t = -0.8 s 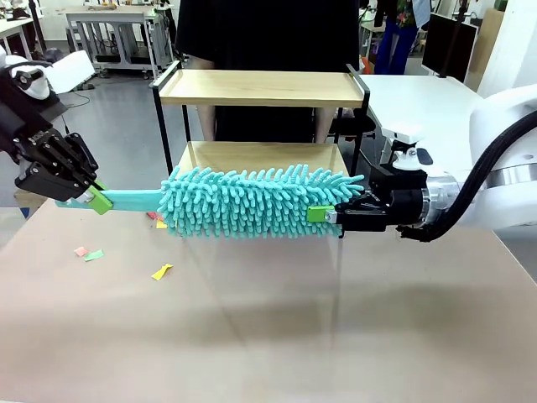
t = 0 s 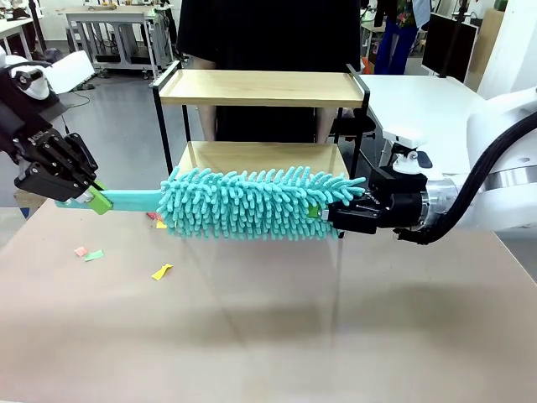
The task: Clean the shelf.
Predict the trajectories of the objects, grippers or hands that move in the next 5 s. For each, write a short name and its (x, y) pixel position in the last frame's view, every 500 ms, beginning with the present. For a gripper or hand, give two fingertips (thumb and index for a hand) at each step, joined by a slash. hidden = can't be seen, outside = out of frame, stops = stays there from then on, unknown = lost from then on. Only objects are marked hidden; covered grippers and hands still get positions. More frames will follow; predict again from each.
turquoise microfiber duster: (228, 202) (229, 206) (228, 206) (228, 207) (231, 199) (262, 140) (370, 23) (473, 10) (472, 62) (466, 116) (464, 129)
robot's left gripper: (106, 209)/(109, 205) (90, 217)/(112, 187) (59, 160)/(84, 134) outside outside outside stops
robot's right gripper: (294, 205)/(296, 209) (294, 207)/(296, 211) (294, 207)/(296, 211) (294, 207)/(296, 211) (294, 208)/(296, 212) (320, 147)/(322, 151) (419, 29)/(417, 30) (522, 14)/(517, 13) (501, 81)/(495, 80) (482, 134)/(477, 133) (481, 137)/(477, 136)

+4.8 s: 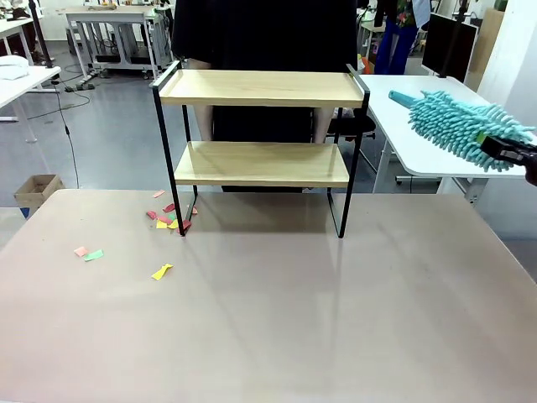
turquoise microfiber duster: (464, 129) (464, 129) (463, 129) (463, 128) (462, 127) (461, 126) (453, 120) (449, 118) (444, 117) (438, 115) (387, 130)
human hand: outside outside outside (421, 95)/(401, 120) (420, 94)/(402, 115) (419, 93)/(402, 110) (414, 90)/(398, 108) (409, 89)/(394, 107) (404, 87)/(388, 106) (398, 86)/(383, 105) (383, 113)/(380, 121)
robot's right gripper: (481, 137)/(476, 136) (481, 137)/(476, 136) (482, 137)/(477, 135) (482, 136)/(477, 135) (486, 137)/(474, 135) (493, 139)/(472, 134) (523, 108)/(506, 88) outside outside stops

